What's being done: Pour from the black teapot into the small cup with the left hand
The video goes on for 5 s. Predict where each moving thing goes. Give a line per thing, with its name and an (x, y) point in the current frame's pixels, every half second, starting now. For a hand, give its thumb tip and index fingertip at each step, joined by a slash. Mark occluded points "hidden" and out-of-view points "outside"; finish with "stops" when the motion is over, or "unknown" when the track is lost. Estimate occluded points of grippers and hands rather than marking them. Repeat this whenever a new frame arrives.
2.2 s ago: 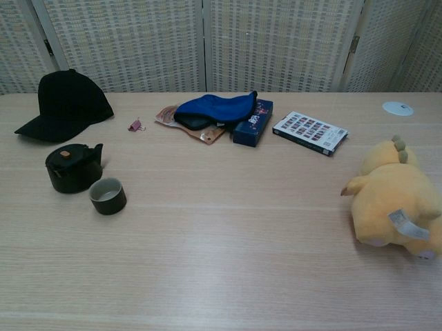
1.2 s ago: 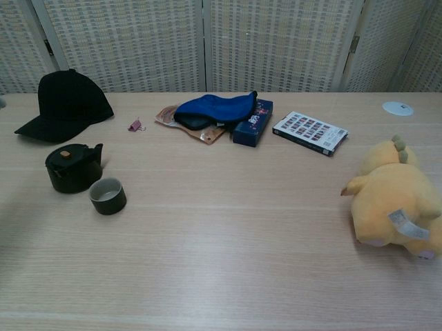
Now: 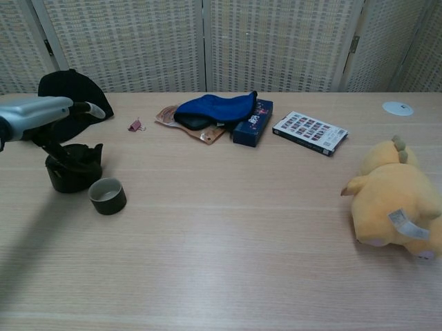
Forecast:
black teapot: (75, 168) (70, 164) (64, 157) (63, 154) (63, 154) (63, 154) (63, 154) (63, 154) (63, 154) (60, 157) (54, 161)
left robot hand: (92, 170)/(104, 117) (70, 165)/(78, 115) (54, 157)/(49, 109) (43, 156)/(39, 111) (38, 160)/(44, 131) (54, 160)/(47, 141) (54, 166)/(45, 149) (55, 174)/(44, 158) (57, 182)/(45, 167) (61, 185)/(39, 174) (57, 181)/(26, 170)

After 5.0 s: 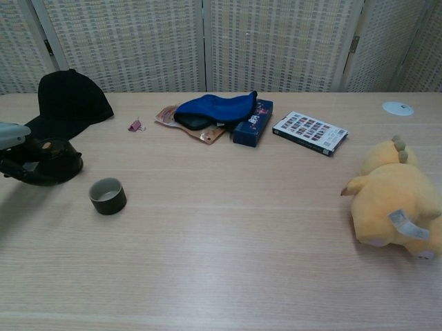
black teapot: (54, 161) (46, 165) (30, 172) (19, 161) (19, 156) (34, 158) (49, 160) (48, 156) (55, 158) (67, 159) (67, 156)
left robot hand: (57, 181)/(26, 170) (59, 146)/(7, 159) (59, 127)/(6, 140) (42, 117)/(1, 129) (39, 110)/(2, 123) (57, 111)/(16, 122) (78, 119)/(35, 124) (85, 129)/(43, 128) (94, 136)/(54, 133) (110, 143)/(70, 140) (112, 145)/(71, 142)

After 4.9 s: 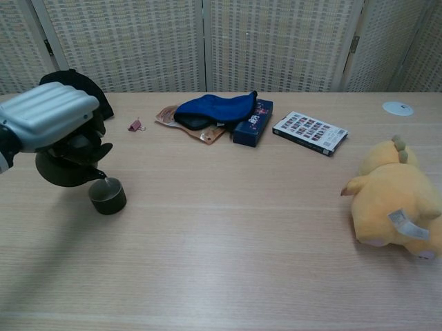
black teapot: (68, 157) (64, 154) (61, 152) (59, 150) (63, 156) (70, 164) (67, 146) (64, 142) (59, 149) (54, 154) (50, 158)
left robot hand: (113, 145)/(73, 141) (109, 146)/(68, 143) (107, 146)/(66, 143) (106, 145)/(65, 143) (108, 141)/(66, 140) (110, 127)/(66, 127) (97, 98)/(57, 104) (83, 86)/(43, 99) (72, 89)/(33, 110) (64, 87)/(26, 117) (62, 96)/(22, 124)

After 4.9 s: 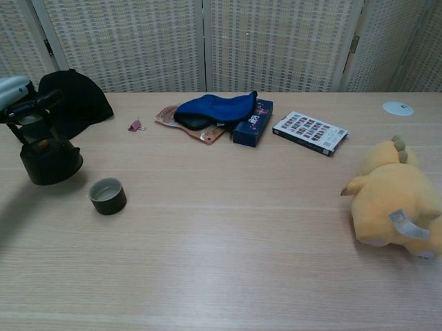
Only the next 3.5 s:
black teapot: (50, 157) (50, 163) (48, 168) (48, 169) (53, 165) stops
left robot hand: (61, 92)/(21, 121) (64, 105)/(22, 130) (66, 113)/(27, 138) (64, 111)/(37, 141) (61, 104)/(50, 132) (37, 110)/(30, 110) (22, 114)/(17, 97) outside

